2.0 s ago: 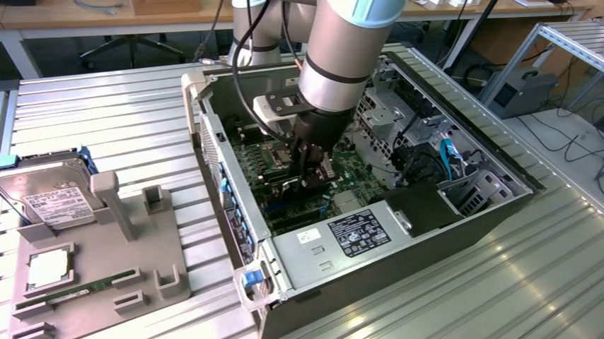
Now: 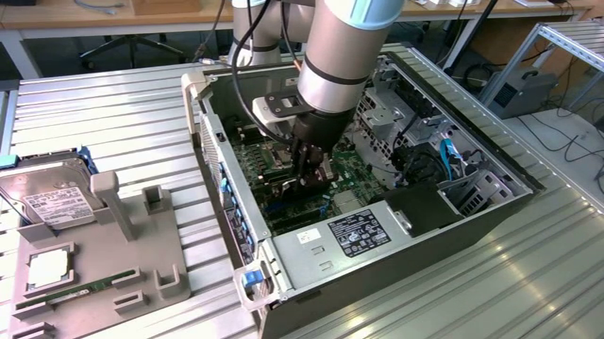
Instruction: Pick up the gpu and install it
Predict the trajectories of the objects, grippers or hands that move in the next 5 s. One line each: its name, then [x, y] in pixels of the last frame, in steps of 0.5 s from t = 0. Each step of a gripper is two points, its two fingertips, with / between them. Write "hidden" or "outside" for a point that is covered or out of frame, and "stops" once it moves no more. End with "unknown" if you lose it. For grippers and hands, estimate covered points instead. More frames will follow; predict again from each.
gripper: [296, 176]/[300, 184] [296, 176]/[300, 184] [295, 176]/[299, 184] [293, 177]/[297, 185] [291, 177]/[295, 185] [291, 178]/[295, 186] [290, 178]/[294, 186] [290, 178]/[294, 186] [288, 171]/[298, 192] [289, 163]/[299, 184] [291, 152]/[302, 173]

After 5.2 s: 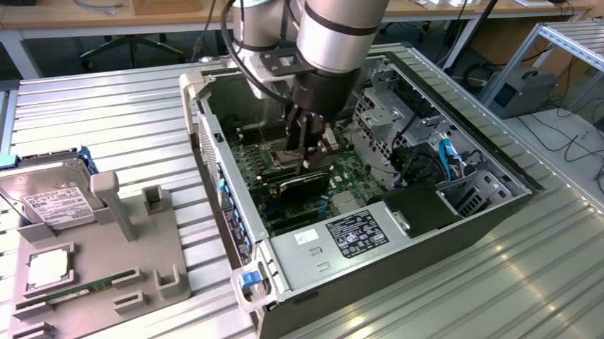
gripper: [292, 148]/[303, 170] [293, 143]/[304, 165] [293, 143]/[304, 165] [293, 143]/[304, 165] [293, 144]/[304, 165] [297, 153]/[299, 156] [301, 154]/[302, 154] [301, 160]/[301, 160] [298, 169]/[299, 169] stops

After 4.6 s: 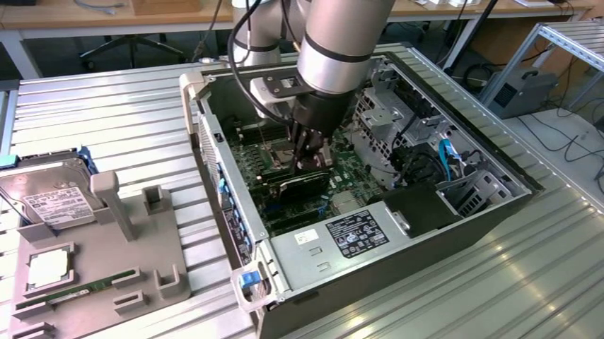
gripper: [297, 168]/[297, 168] [294, 172]/[294, 172] [293, 174]/[293, 175] [293, 175]/[293, 175] [292, 175]/[292, 175] [291, 175]/[291, 176] [291, 175]/[291, 175] [293, 166]/[293, 166] [296, 154]/[296, 154] [297, 145]/[298, 145] [298, 145]/[298, 145]

